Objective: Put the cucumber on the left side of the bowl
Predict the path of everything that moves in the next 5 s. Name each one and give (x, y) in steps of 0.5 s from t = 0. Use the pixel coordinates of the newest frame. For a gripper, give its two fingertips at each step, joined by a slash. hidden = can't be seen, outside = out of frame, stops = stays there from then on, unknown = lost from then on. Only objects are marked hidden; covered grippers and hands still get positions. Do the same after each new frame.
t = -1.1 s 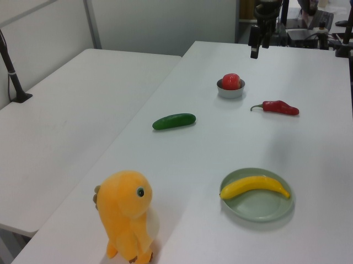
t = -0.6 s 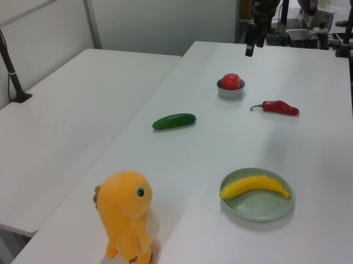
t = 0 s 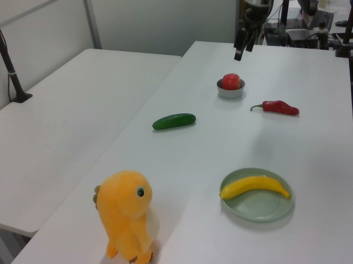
green cucumber: (174, 121) (174, 121) (174, 121) (174, 121) (174, 121) (174, 121) (174, 121) (173, 120) (180, 113) (200, 101) (224, 95)
gripper: (249, 51)/(238, 60) (225, 64)/(215, 73) (210, 79)/(203, 90) (200, 94)/(197, 106) (191, 104)/(189, 116) (186, 104)/(187, 118) (184, 109)/(185, 124) (184, 117)/(186, 125) (187, 111)/(188, 119) (212, 97)/(213, 105) (238, 93)/(239, 100)

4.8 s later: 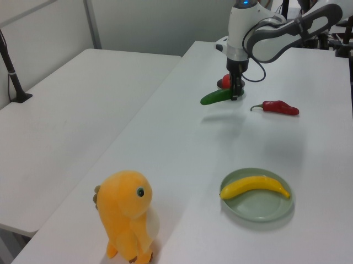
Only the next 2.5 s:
green cucumber: (222, 96) (229, 95) (235, 97) (234, 101) stops
gripper: (233, 92)/(234, 99) (241, 92)/(242, 99) (246, 91)/(247, 98) (249, 84)/(250, 97) (255, 49)/(248, 58) (254, 54)/(242, 62)

